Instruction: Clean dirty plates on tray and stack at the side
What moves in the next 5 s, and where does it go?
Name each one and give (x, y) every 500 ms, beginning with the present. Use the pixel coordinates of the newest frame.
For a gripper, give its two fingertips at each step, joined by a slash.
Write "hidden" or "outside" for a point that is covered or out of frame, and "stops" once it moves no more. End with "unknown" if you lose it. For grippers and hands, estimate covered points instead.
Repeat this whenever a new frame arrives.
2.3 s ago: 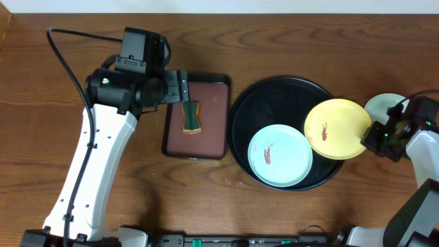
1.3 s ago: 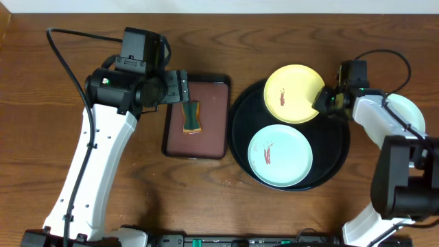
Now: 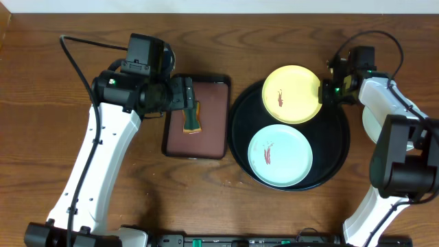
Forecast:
yellow plate: (292, 94) (292, 97) (294, 97) (294, 97) (294, 97) (294, 97) (294, 97) (294, 97) (293, 97) (290, 99) (287, 101)
green and orange sponge: (191, 117) (191, 117) (191, 117) (198, 122) (198, 121) (198, 123) (197, 122) (196, 121) (222, 83) (258, 74) (274, 85)
robot's left gripper: (162, 99)/(192, 96) (166, 102)/(194, 98) (183, 118)/(196, 116) (192, 126)/(204, 125) (192, 115)/(204, 114) (186, 119)/(203, 118) (192, 130)/(202, 129) (195, 125)/(196, 125) (220, 82)/(222, 82) (254, 74)/(256, 74) (276, 96)/(278, 96)
robot's right gripper: (319, 96)/(320, 96) (318, 100)/(318, 100) (322, 102)/(322, 102) (322, 102)/(322, 102) (322, 102)/(322, 102) (322, 102)/(322, 102) (322, 102)/(322, 102) (320, 102)/(322, 102) (322, 94)/(324, 94) (317, 102)/(317, 102) (311, 106)/(311, 106)

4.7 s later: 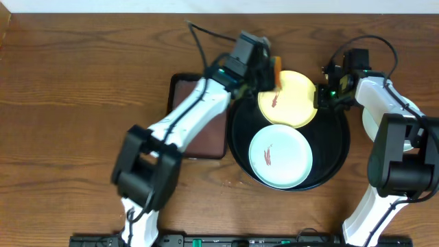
yellow plate: (288, 99) (286, 102) (284, 105) (281, 105) stops
green and orange sponge: (273, 74) (275, 91) (277, 107) (264, 101) (282, 105) (261, 101) (262, 99) (275, 95) (278, 107) (270, 101) (275, 90)
robot's left gripper: (271, 78)/(272, 78) (278, 98)/(279, 98) (272, 112)/(273, 112) (258, 103)/(259, 103) (285, 108)/(286, 108) (254, 105)/(256, 105) (254, 99)/(255, 99) (273, 98)/(275, 98) (287, 114)/(288, 114) (255, 103)/(256, 103) (273, 88)/(274, 88)

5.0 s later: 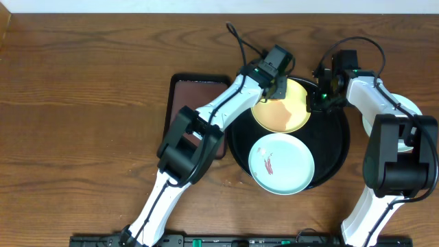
yellow plate: (281, 105) (278, 107) (278, 107) (279, 108) (279, 108) (274, 98) (252, 71) (220, 75) (215, 74) (214, 71) (212, 69)
green and orange sponge: (276, 89) (263, 93) (243, 92) (202, 101) (185, 119) stops
robot's left gripper: (274, 88)/(275, 88) (257, 91)/(258, 91) (247, 96)/(249, 96) (191, 105)/(193, 105) (167, 107)/(188, 102) (144, 94)/(175, 87) stops
robot's right gripper: (308, 108)/(308, 108) (306, 108)/(306, 108) (307, 108)/(307, 108) (307, 108)/(307, 108) (305, 105)/(310, 106) (307, 102)/(307, 102) (273, 59)/(273, 59) (243, 60)/(243, 60) (235, 58)/(235, 58) (233, 53)/(233, 53) (232, 52)/(232, 52)

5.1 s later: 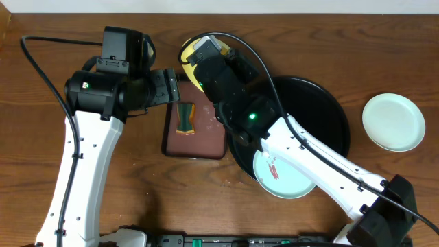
yellow plate: (212, 69) (212, 68) (210, 69) (212, 69) (218, 68) (224, 67) (221, 66) (220, 64) (219, 64) (217, 65) (255, 75)
robot's right gripper: (232, 52)/(232, 52) (232, 50)/(232, 50) (227, 53)/(227, 53) (227, 53)/(227, 53) (236, 64)/(236, 64) (242, 50)/(242, 50) (235, 48)/(235, 48) (233, 46)/(233, 46) (231, 48)/(231, 48) (228, 44)/(228, 44) (231, 54)/(231, 54)

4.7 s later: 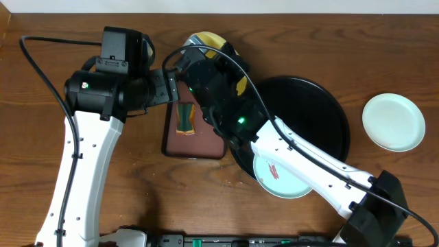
yellow plate: (216, 65) (281, 81) (345, 96) (410, 112) (394, 121) stops
light blue plate with red stain: (286, 167) (286, 167) (286, 167) (286, 167) (286, 167) (286, 167) (282, 146) (280, 131) (280, 128) stops
robot's left gripper: (142, 94)/(174, 87) (142, 94)/(174, 86) (142, 94)/(174, 86) (142, 94)/(174, 86) (142, 94)/(174, 86) (142, 94)/(174, 86) (141, 94)/(173, 86) (141, 94)/(173, 86) (141, 92)/(173, 85) (158, 106)/(188, 101) (168, 114)/(194, 111)
robot's right gripper: (228, 46)/(228, 46) (253, 64)/(253, 64) (372, 71)/(372, 71) (438, 136)/(438, 136) (415, 108)/(427, 128) (314, 131)/(332, 137) (313, 153)/(313, 153) (303, 128)/(313, 130) (310, 111)/(321, 115) (305, 117)/(313, 120) (301, 132)/(307, 134)

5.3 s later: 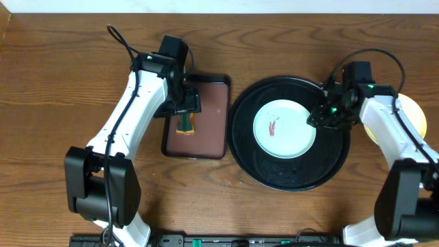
green and orange sponge: (185, 119) (185, 119) (185, 119) (186, 120) (190, 124) (190, 127) (193, 128) (193, 128) (201, 117) (242, 105) (284, 120)
robot's left gripper: (168, 114)/(194, 110) (174, 112)/(199, 110) (174, 111)/(200, 109) (181, 124)/(195, 123) (186, 134)/(195, 134) (193, 121)/(201, 121) (187, 124)/(204, 124) (187, 128)/(200, 128) (191, 131)/(192, 131) (243, 92)/(245, 92) (293, 125)/(294, 125)
robot's right gripper: (307, 122)/(315, 123) (305, 131)/(311, 133) (312, 134)/(312, 134) stops

